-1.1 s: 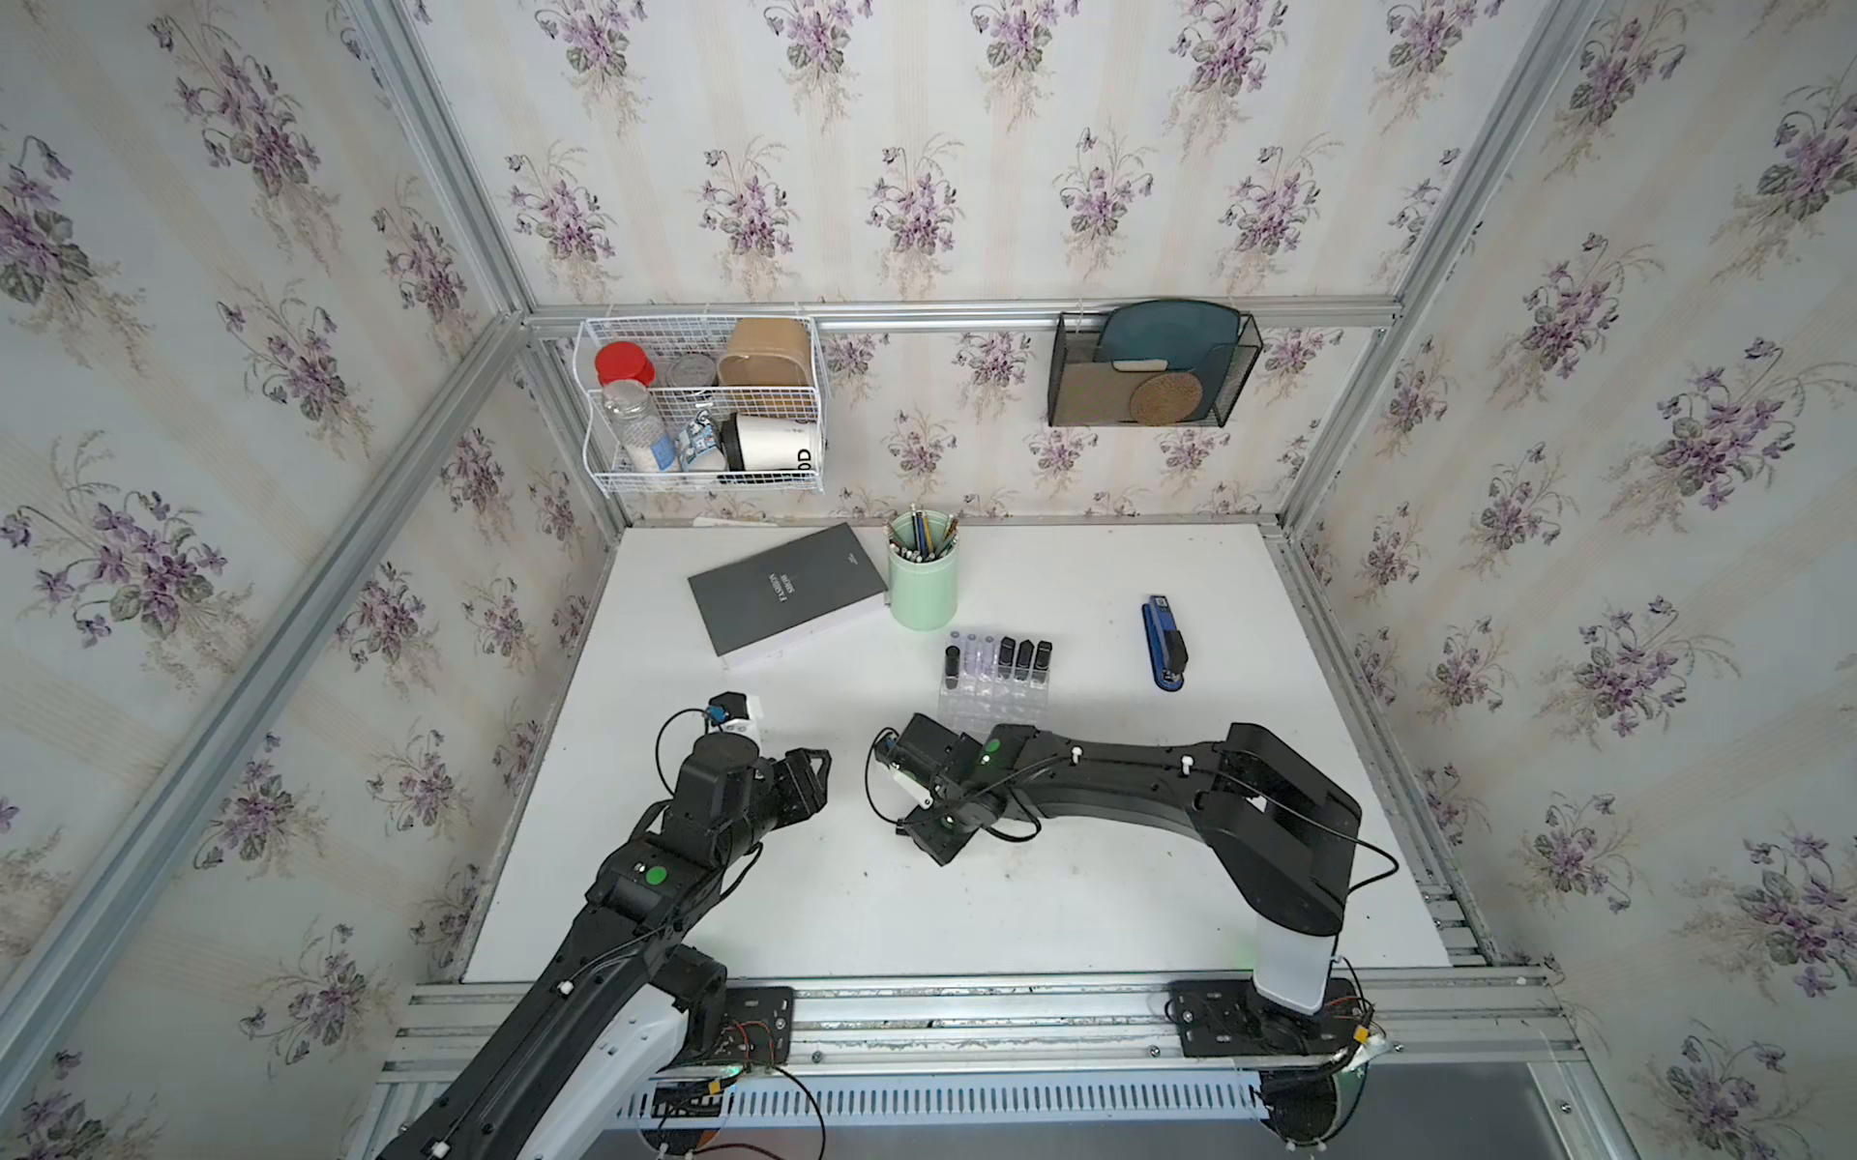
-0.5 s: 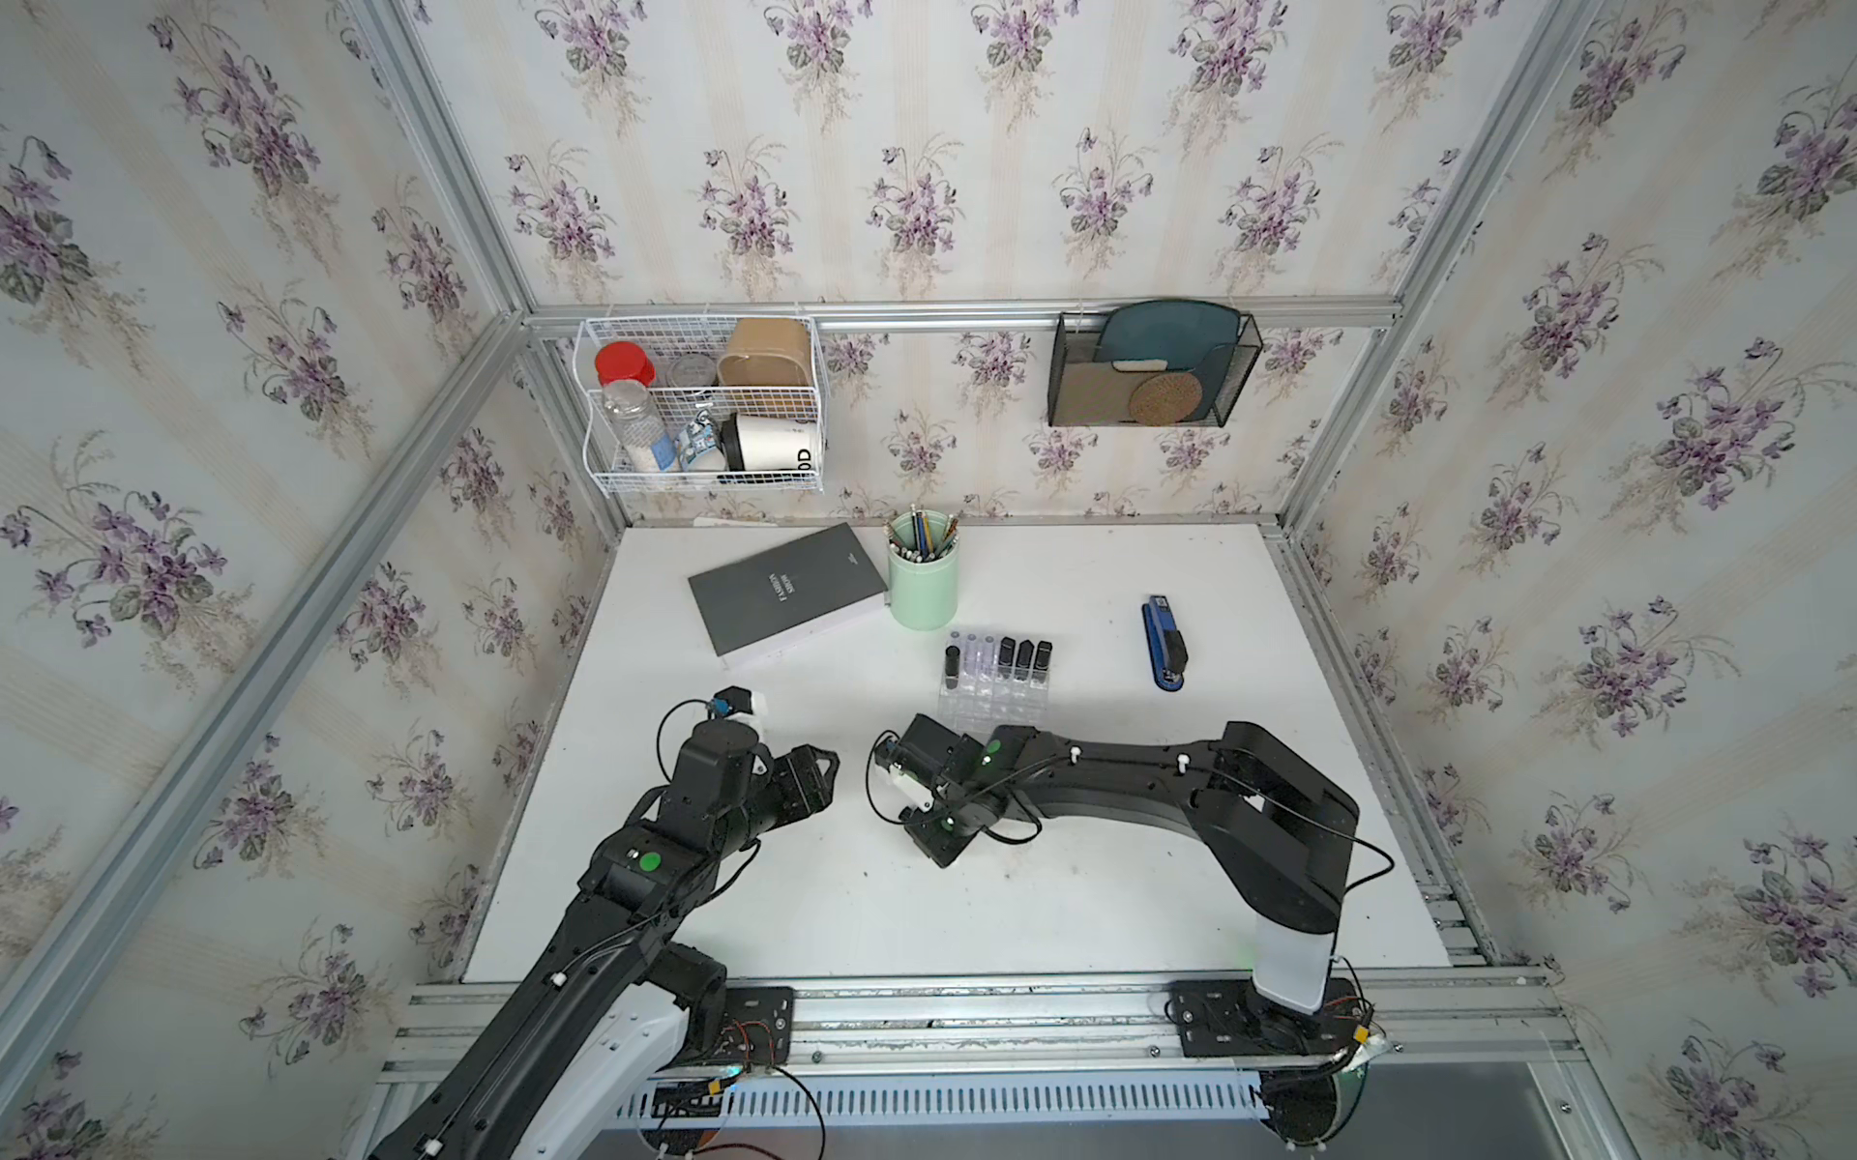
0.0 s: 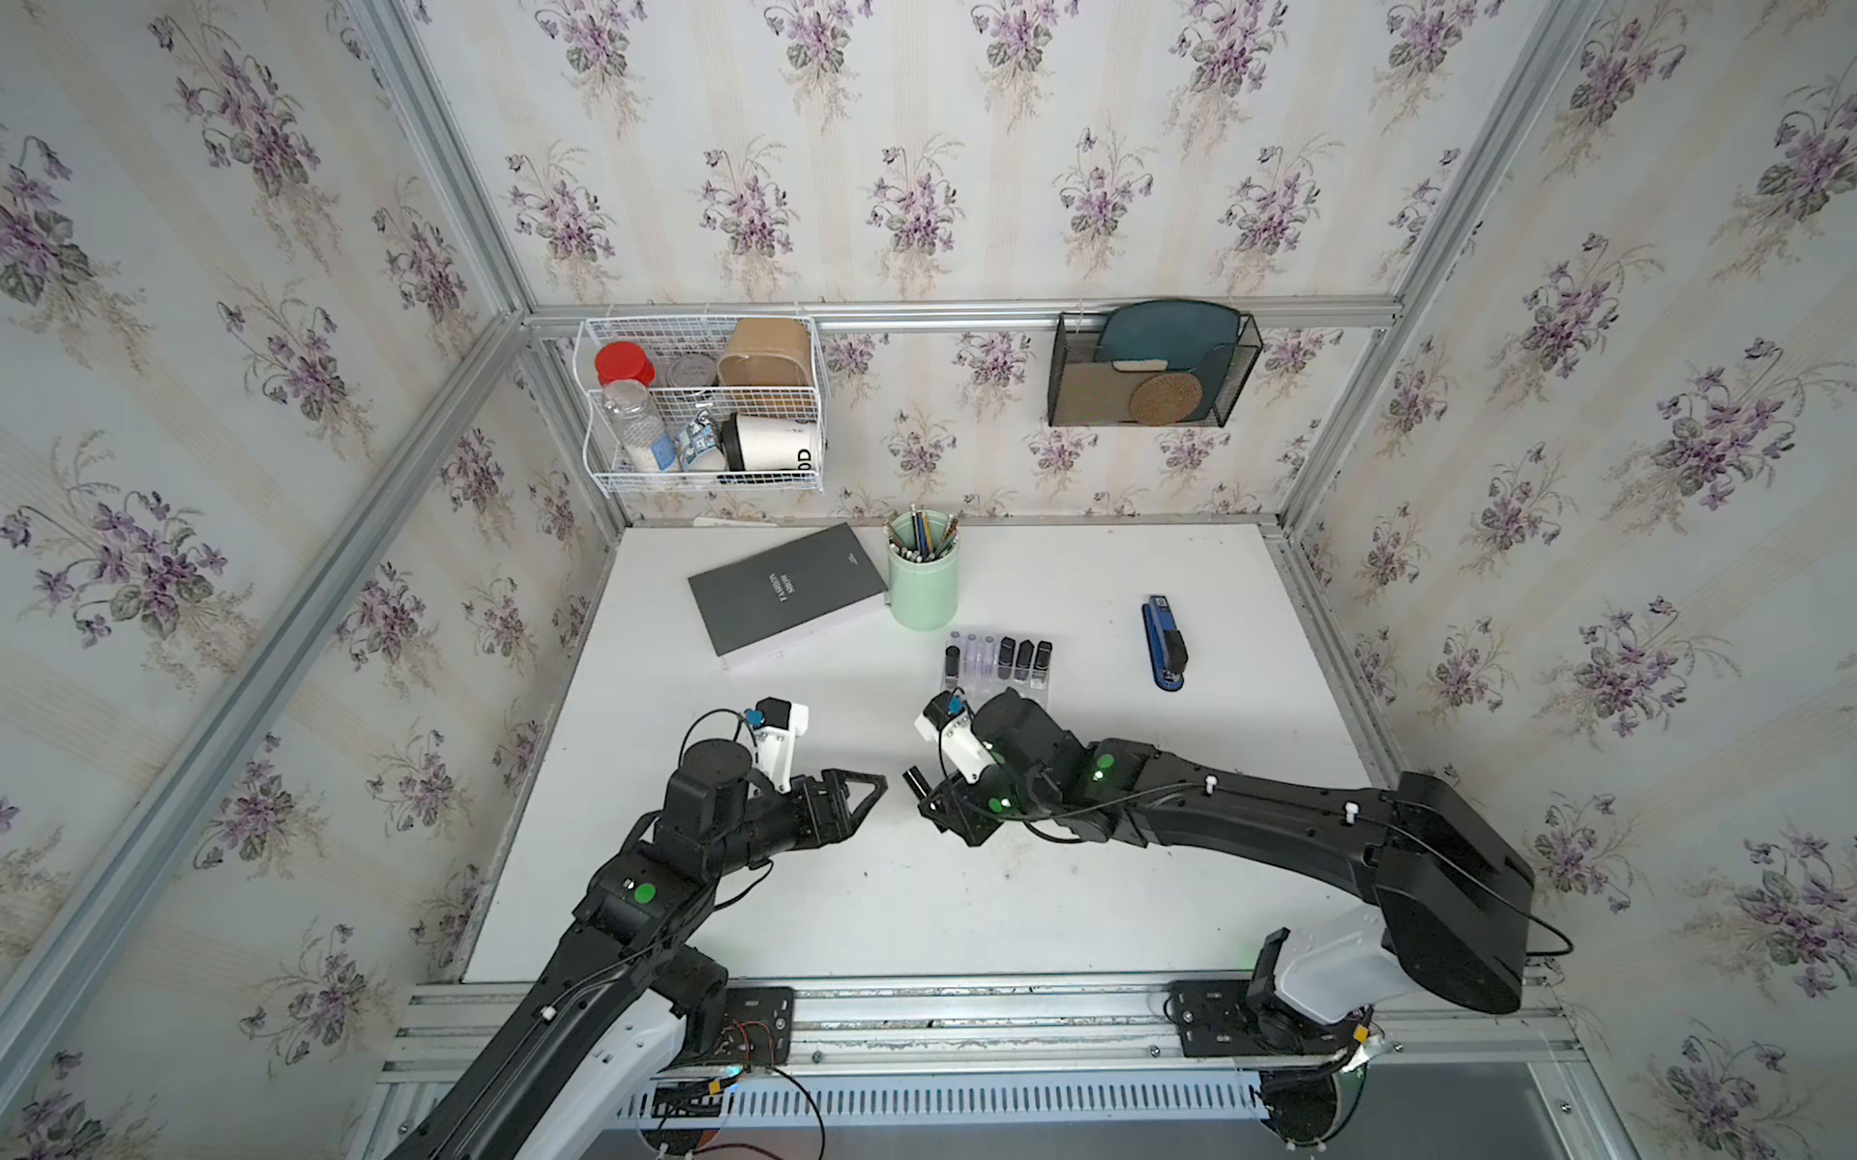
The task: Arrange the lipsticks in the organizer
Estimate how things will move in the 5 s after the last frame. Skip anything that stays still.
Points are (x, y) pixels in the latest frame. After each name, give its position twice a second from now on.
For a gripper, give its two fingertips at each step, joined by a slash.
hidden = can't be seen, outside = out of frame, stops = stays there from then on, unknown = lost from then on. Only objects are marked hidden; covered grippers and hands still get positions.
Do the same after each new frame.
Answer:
black lipstick tube: (923, 789) (923, 722) (926, 722) (934, 702) (945, 687) (946, 687) (955, 684) (955, 684) (962, 678) (992, 652) hidden
robot's left gripper: (850, 790)/(885, 784) (911, 785)/(942, 795) (933, 752)/(944, 757) (925, 735)/(934, 740) (941, 733)/(950, 741) (951, 728)/(955, 732) (965, 731)/(966, 733) (968, 730)/(967, 733) (963, 726)/(964, 729) (840, 675)/(864, 673) (785, 707)/(814, 696)
robot's right gripper: (922, 808)/(933, 800) (916, 729)/(923, 728) (917, 735)/(922, 733) (943, 693)/(952, 700) (940, 686)/(956, 689) (938, 698)/(951, 699) (962, 673)/(974, 674) (954, 682)/(960, 683) (953, 677)/(955, 679) (1003, 638)/(1014, 644) (986, 637)/(1001, 640)

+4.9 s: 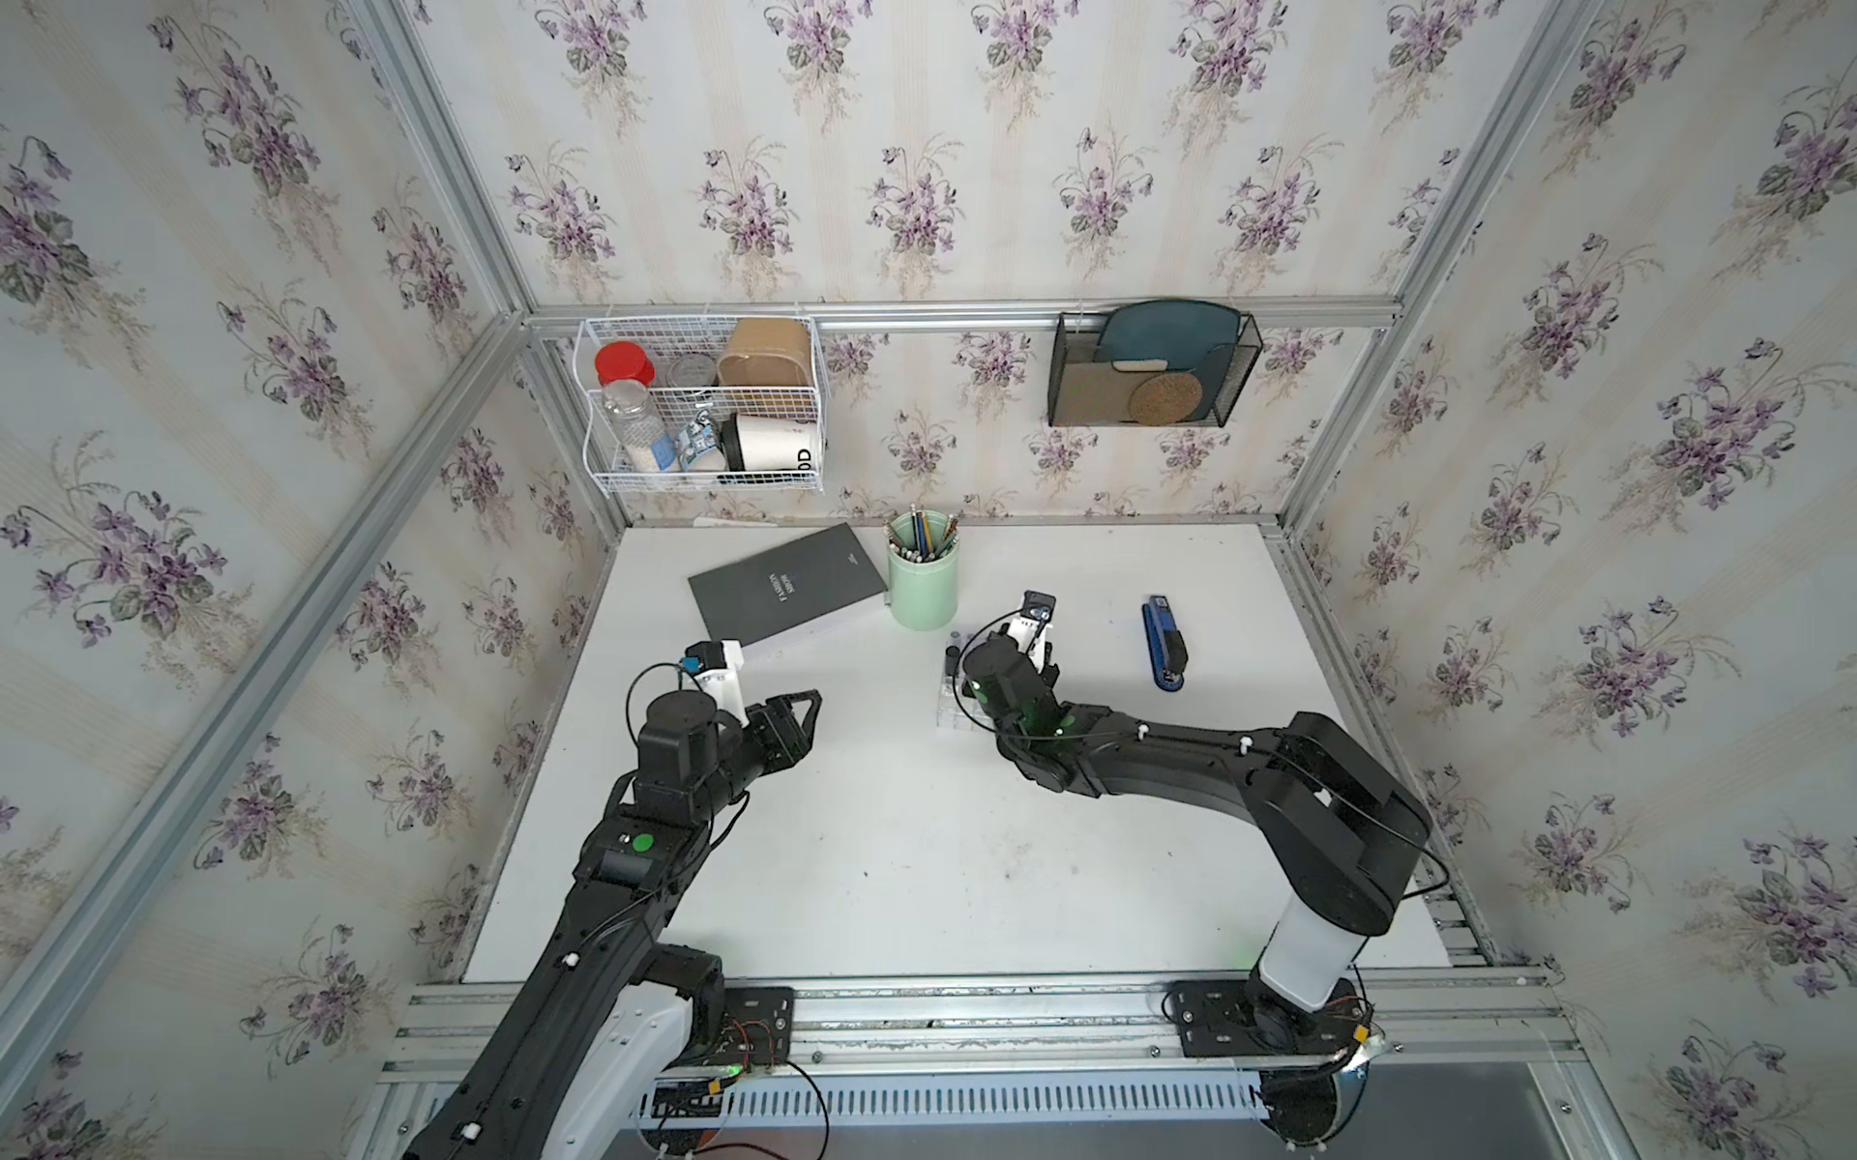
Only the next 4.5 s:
robot's left gripper: (789, 706)/(818, 696) (777, 710)/(806, 699) (778, 711)/(806, 700) (778, 710)/(806, 699) (772, 706)/(801, 696) (734, 696)/(778, 682) (638, 708)/(710, 684) (660, 684)/(729, 676) (708, 687)/(774, 689) (684, 677)/(751, 670)
robot's right gripper: (991, 636)/(1006, 639) (972, 643)/(986, 646) (970, 646)/(984, 649) (971, 651)/(985, 653) (965, 630)/(993, 635) (1047, 630)/(1090, 637) (1207, 656)/(1260, 672) (1186, 679)/(1258, 690) (1195, 657)/(1268, 671) (1199, 657)/(1271, 673)

